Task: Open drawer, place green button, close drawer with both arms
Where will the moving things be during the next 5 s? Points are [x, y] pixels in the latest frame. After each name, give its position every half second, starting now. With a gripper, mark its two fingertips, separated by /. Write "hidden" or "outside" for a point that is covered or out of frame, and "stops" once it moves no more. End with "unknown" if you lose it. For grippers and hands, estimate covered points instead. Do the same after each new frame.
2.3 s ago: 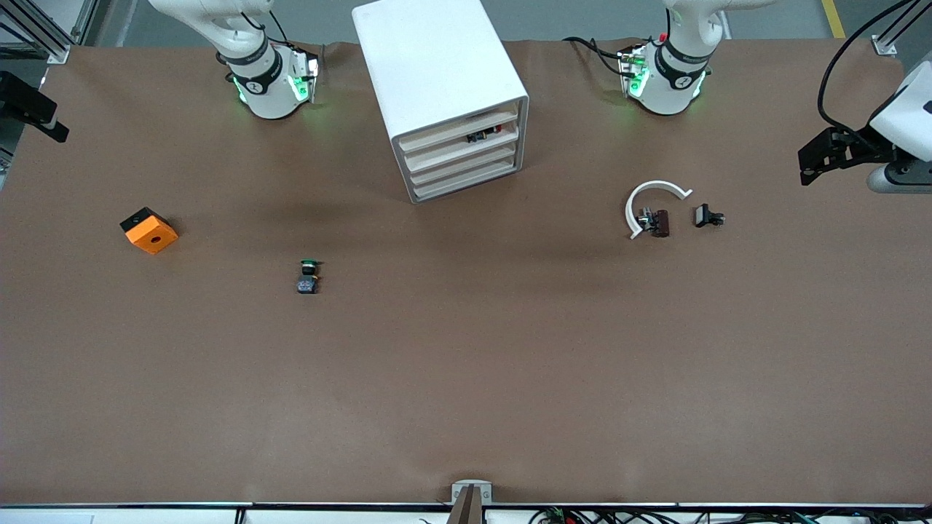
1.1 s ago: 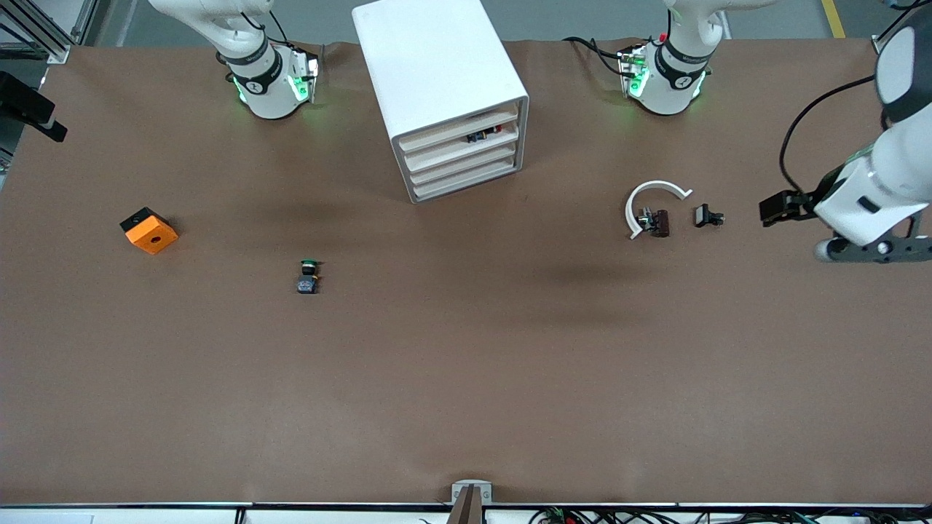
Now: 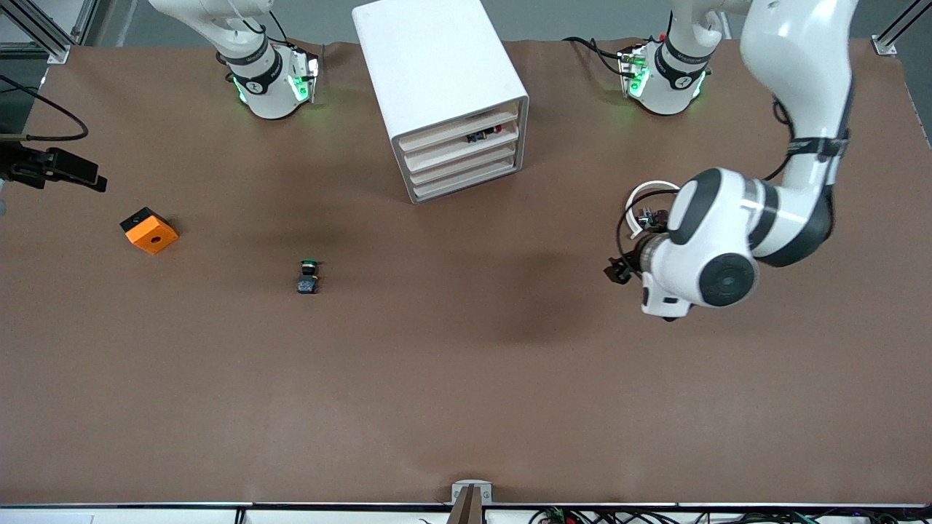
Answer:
robot's left gripper: [613, 260]/[648, 232] [575, 264]/[592, 228] [533, 254]/[538, 218] [504, 233]/[503, 198] [482, 206]/[477, 175] [477, 186]/[473, 162] [470, 176]/[468, 157] [464, 165]/[462, 156] [463, 161]/[462, 157] [466, 168]/[465, 164] [473, 183]/[472, 180]
robot's right gripper: [46, 182]/[103, 185] [58, 206]/[112, 210] [68, 210]/[121, 220] [140, 221]/[191, 230] [212, 247]/[255, 259] [248, 267]/[289, 272] [271, 284]/[309, 286] [280, 282]/[317, 284] [284, 283]/[320, 285] [294, 283]/[319, 284] [301, 287]/[317, 289]

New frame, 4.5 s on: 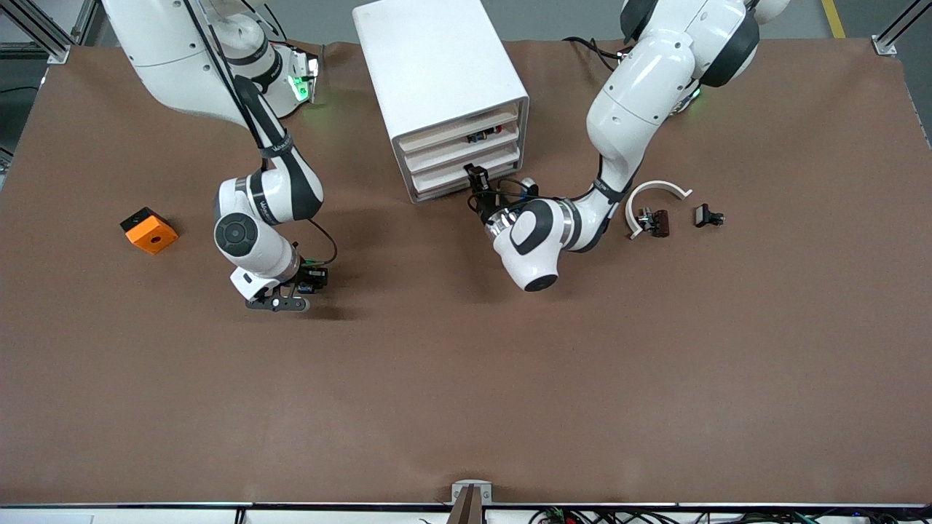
green push button: [309, 277] [307, 276] [306, 274] [312, 262] [361, 233] [406, 208] [445, 184] [466, 188] [484, 188] [497, 186] [503, 186]
white drawer: [457, 151] [463, 161] [468, 170] [472, 180] stops
robot's left gripper: [466, 168]/[466, 164] [473, 184]/[473, 180] [479, 198]/[478, 194] [482, 206]/[482, 202] [485, 217]/[483, 210] [494, 255]/[490, 224] [538, 291]/[538, 247] [606, 309]/[630, 266] [663, 304]/[704, 273] [732, 271]/[785, 252] [771, 225]/[830, 215]
robot's right gripper: [294, 283]/[318, 284] [301, 288]/[317, 289] [293, 281]/[310, 287] [299, 264]/[313, 276] [350, 234]/[362, 248] [392, 208]/[404, 224] [429, 181]/[438, 197] [454, 188]/[460, 204] [472, 188]/[477, 204] [484, 183]/[489, 198] [496, 182]/[501, 197]

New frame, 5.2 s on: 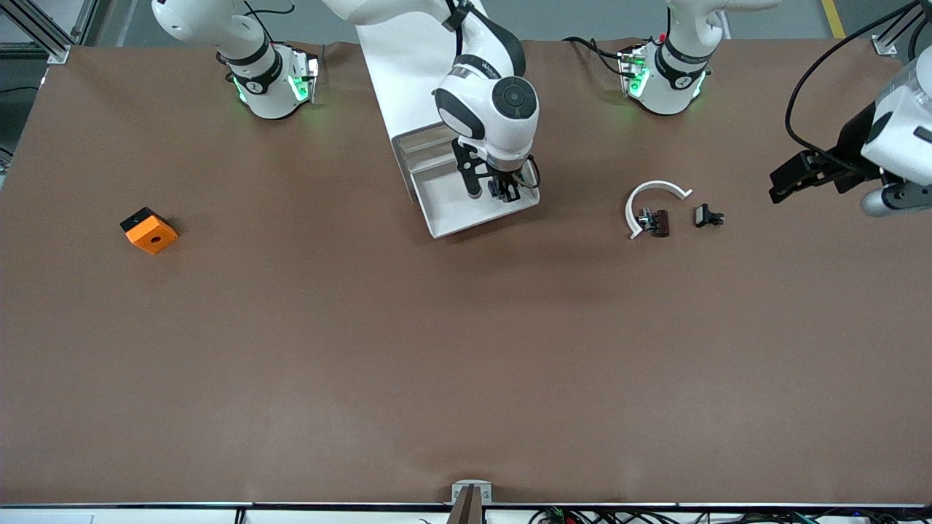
robot's left gripper: [774, 199]/[834, 189] [788, 192]/[847, 181] [771, 191]/[831, 181] [771, 191]/[831, 182] [754, 201]/[813, 193] [683, 240]/[737, 238] [610, 262]/[656, 266] [560, 267]/[601, 272] [538, 258]/[577, 262] [511, 253]/[548, 247] [491, 239]/[527, 232]
robot's right gripper: [496, 181]/[502, 196] [495, 183]/[501, 198] [491, 174]/[505, 204] [481, 180]/[503, 212] [435, 196]/[466, 225] [327, 223]/[371, 243] [218, 236]/[270, 245] [128, 233]/[183, 235] [80, 225]/[136, 222] [81, 223]/[138, 220] [67, 216]/[126, 214]

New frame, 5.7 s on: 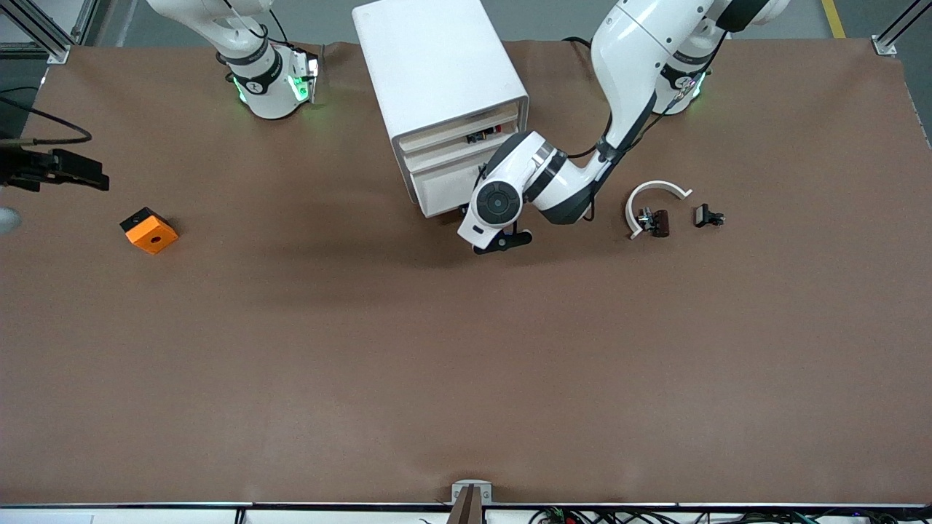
robot's left gripper: [472, 207]/[508, 199] [457, 183]/[491, 171] [455, 187]/[488, 171] [497, 265]/[532, 243] [567, 301]/[609, 281] [659, 308]/[708, 296] [743, 277]/[801, 272] [781, 239]/[845, 235] [793, 202]/[860, 197] [790, 175]/[855, 171] [789, 175]/[853, 171]
robot's right gripper: [42, 184]/[106, 184] [19, 170]/[86, 170] [11, 163]/[78, 164] [14, 152]/[79, 153] [18, 152]/[83, 152] stops

